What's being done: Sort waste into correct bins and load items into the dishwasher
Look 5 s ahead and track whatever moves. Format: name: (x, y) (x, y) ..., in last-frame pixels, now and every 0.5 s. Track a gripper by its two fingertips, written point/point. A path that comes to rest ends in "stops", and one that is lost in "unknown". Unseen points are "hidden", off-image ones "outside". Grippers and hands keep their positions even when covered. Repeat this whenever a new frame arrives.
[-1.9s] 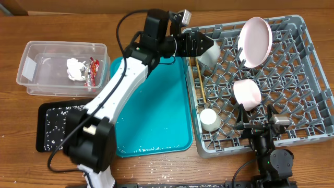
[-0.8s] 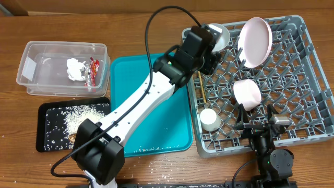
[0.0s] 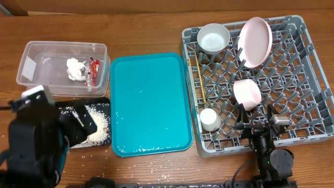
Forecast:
grey bowl: (213, 39) (213, 39) (213, 39) (214, 39) (214, 41) (219, 48) (225, 53) (235, 49) (231, 53) (230, 55) (225, 58)
robot's right gripper: (241, 104)/(268, 104) (237, 105)/(263, 103) (236, 96)/(264, 95) (218, 41)/(235, 47) (224, 47)/(226, 48) (242, 53)/(242, 53) (230, 62)/(230, 62) (251, 52)/(251, 52) (241, 56)/(241, 56) (239, 56)/(239, 56) (243, 55)/(243, 55)

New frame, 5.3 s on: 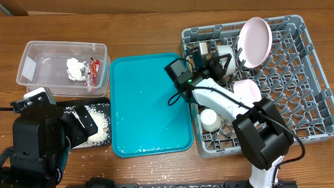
grey bowl: (223, 60) (216, 67) (215, 67) hidden (228, 64) (228, 63) stops
grey dishwasher rack: (258, 85) (258, 85) (258, 85) (258, 85) (267, 85) (269, 85) stops
robot's left gripper: (48, 125)/(85, 108) (48, 125)/(85, 108) (48, 125)/(85, 108) (48, 125)/(85, 108) (48, 125)/(85, 108) (48, 125)/(85, 108) (48, 125)/(85, 108) (48, 125)/(85, 108) (48, 125)/(85, 108) (48, 125)/(85, 108) (47, 99)/(79, 83)
robot's right gripper: (227, 59)/(231, 58) (203, 65)/(217, 60) (166, 84)/(166, 84) (186, 73)/(186, 73) (200, 68)/(200, 68) (197, 68)/(200, 68) (233, 98)/(267, 91) (266, 96)/(296, 104) (256, 101)/(282, 108) stops

